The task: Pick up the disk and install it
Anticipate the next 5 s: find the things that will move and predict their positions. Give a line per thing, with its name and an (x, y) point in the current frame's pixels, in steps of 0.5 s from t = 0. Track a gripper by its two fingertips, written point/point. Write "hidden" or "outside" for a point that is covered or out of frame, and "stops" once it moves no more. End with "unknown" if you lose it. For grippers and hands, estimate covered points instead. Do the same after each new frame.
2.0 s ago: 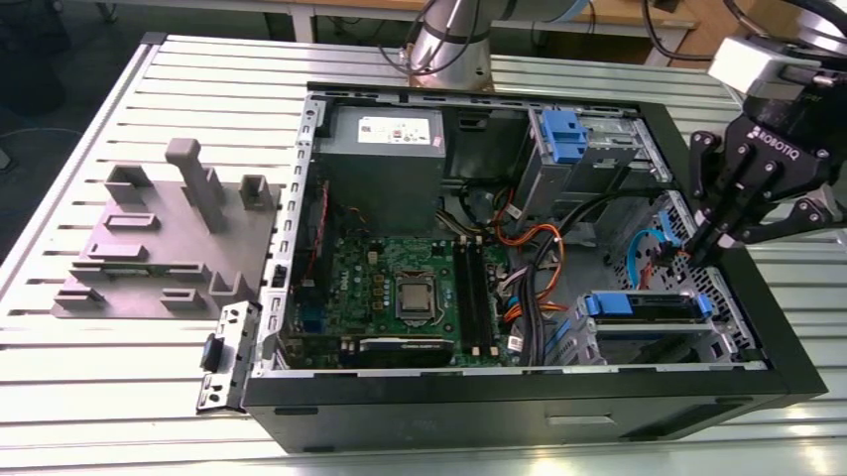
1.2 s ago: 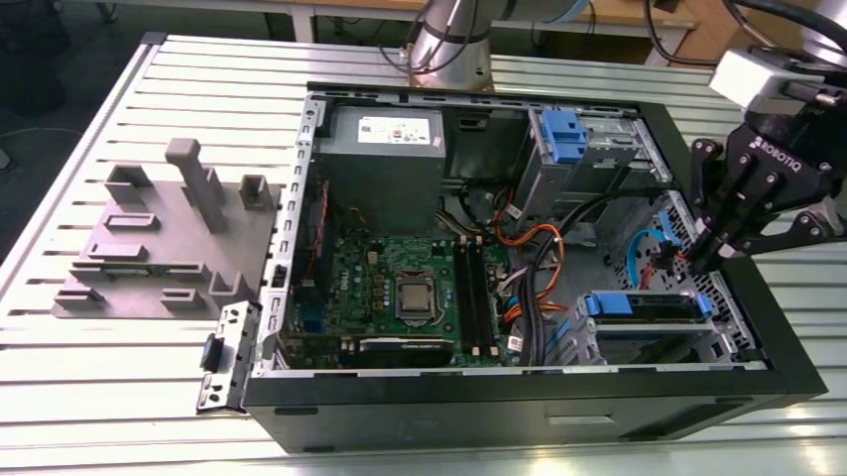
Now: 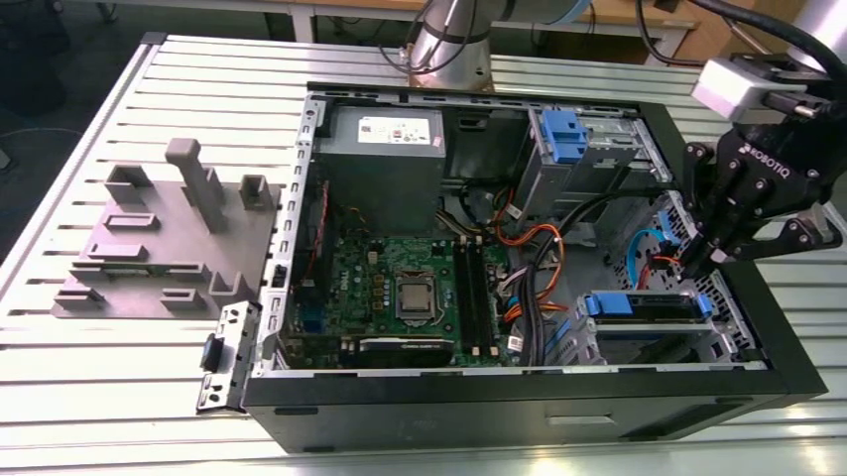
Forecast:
gripper: (692, 266)/(698, 272) (692, 266)/(697, 272) (692, 266)/(698, 272) (692, 266)/(698, 272) (690, 266)/(696, 272) (689, 267)/(695, 273) (689, 272)/(694, 278) (689, 279)/(694, 285) (684, 279)/(689, 286) stops

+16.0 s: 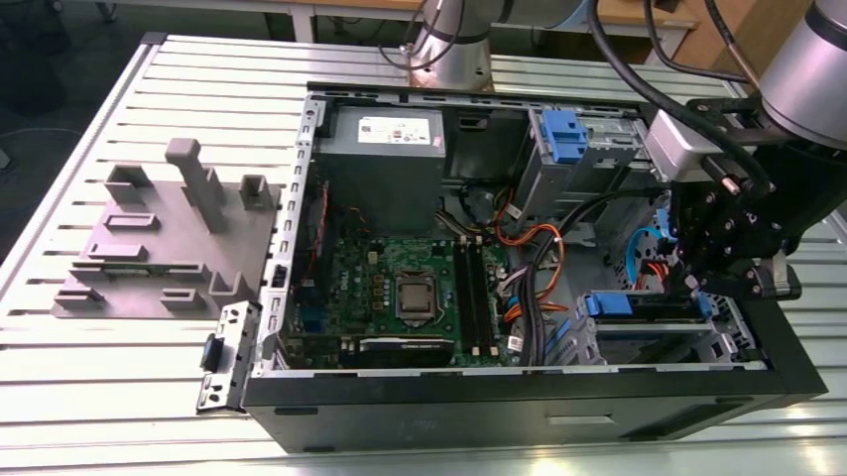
gripper: (675, 289)/(676, 290) (675, 289)/(676, 290) (675, 289)/(675, 290) (675, 289)/(675, 290) (669, 289)/(669, 289) (671, 285)/(672, 285) (675, 276)/(676, 277) (676, 268)/(676, 268) (676, 257)/(676, 258) (670, 246)/(670, 246) (666, 234)/(667, 235)

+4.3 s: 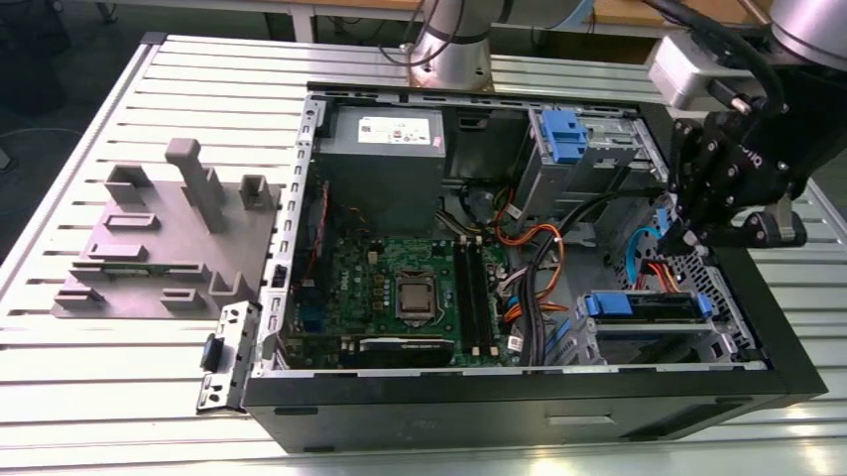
gripper: (672, 250)/(673, 251) (668, 238)/(668, 238) (666, 234)/(666, 234) (666, 236)/(666, 237) (663, 233)/(670, 246) stops

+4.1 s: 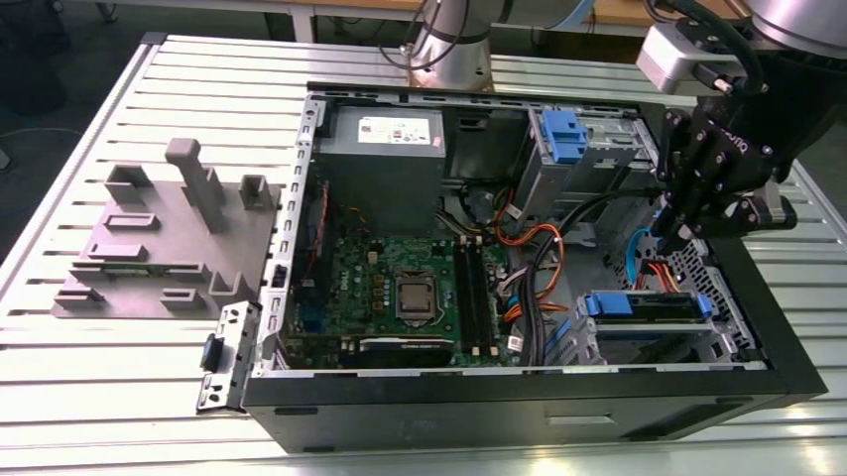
gripper: (662, 236)/(669, 248) (663, 238)/(670, 250) (664, 240)/(672, 252) (664, 240)/(671, 252) (663, 241)/(670, 253) (660, 239)/(672, 258) (658, 241)/(670, 260) (657, 243)/(667, 261) (660, 250)/(663, 255) (660, 251)/(664, 257) (658, 259)/(661, 265)

